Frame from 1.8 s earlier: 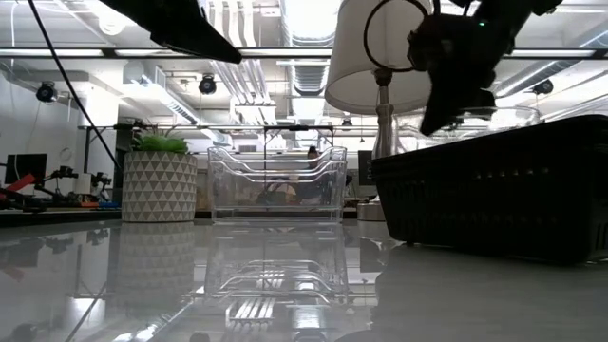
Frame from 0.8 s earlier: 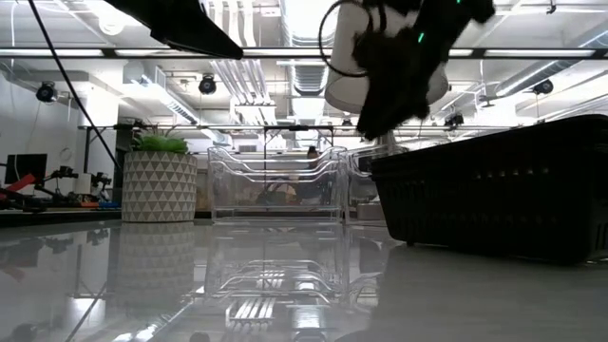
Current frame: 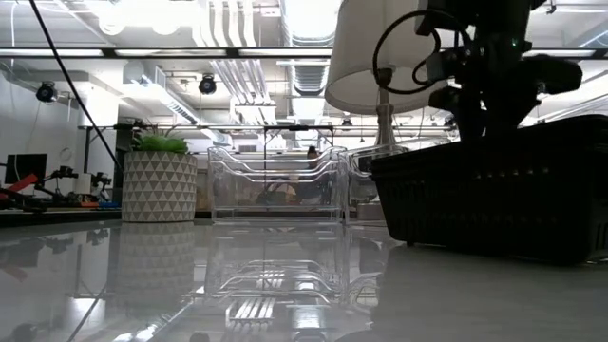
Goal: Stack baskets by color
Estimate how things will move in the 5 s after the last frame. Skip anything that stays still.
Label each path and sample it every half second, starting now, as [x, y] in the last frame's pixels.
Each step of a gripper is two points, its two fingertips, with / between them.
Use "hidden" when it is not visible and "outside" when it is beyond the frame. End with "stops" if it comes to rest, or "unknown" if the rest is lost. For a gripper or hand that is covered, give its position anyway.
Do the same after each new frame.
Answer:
clear plastic bin: [414, 186] [414, 186] [426, 168] [386, 123] [340, 91] [284, 80] [270, 87] [267, 136] [262, 179] [261, 187] [261, 187]
robot's left gripper: outside outside outside outside [182, 4]/[183, 2] outside outside outside outside outside [216, 49]/[213, 42]
robot's right gripper: [470, 164]/[454, 163] [451, 184]/[441, 182] [435, 174]/[435, 174] [390, 106]/[390, 106] [299, 69]/[299, 69] [251, 66]/[251, 66] [245, 86]/[245, 86] [233, 98]/[233, 98] [229, 173]/[229, 173] [278, 104]/[276, 106] [401, 20]/[396, 26]

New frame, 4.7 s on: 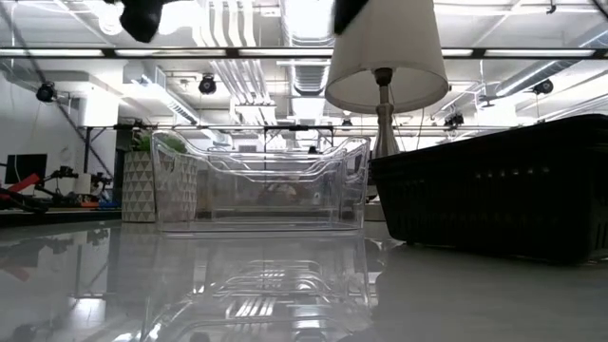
clear plastic bin: [261, 187] [261, 187] [261, 187] [263, 171] [267, 130] [272, 88] [270, 108] [271, 119] [277, 133] [275, 134] [276, 151]
robot's left gripper: outside [238, 83]/[233, 74] [268, 152]/[267, 151] [269, 172]/[269, 172] [266, 65]/[266, 65] [263, 79]/[263, 79] [265, 102]/[265, 102] [268, 108]/[268, 108] [277, 117]/[277, 117] stops
robot's right gripper: [329, 55]/[325, 60] [421, 11]/[415, 19] [437, 14]/[430, 20] [444, 21]/[437, 28] [445, 24]/[437, 30] [445, 25]/[437, 31] [445, 26]/[437, 32] [445, 27]/[437, 32] [445, 34]/[438, 39] stops

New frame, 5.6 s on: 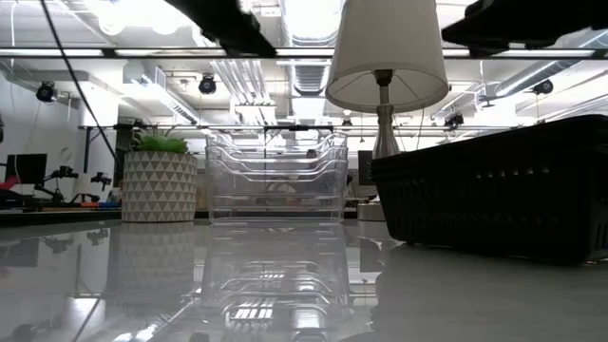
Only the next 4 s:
robot's left gripper: [273, 59]/[269, 55] [194, 11]/[190, 10] [139, 42]/[139, 42] [139, 78]/[139, 78] [143, 102]/[143, 102] [143, 115]/[143, 115] [143, 121]/[143, 121] stops
robot's right gripper: [439, 49]/[431, 51] [409, 75]/[407, 76] [444, 96]/[443, 96] [465, 78]/[464, 78] [463, 118]/[463, 119] [463, 123]/[462, 124] stops

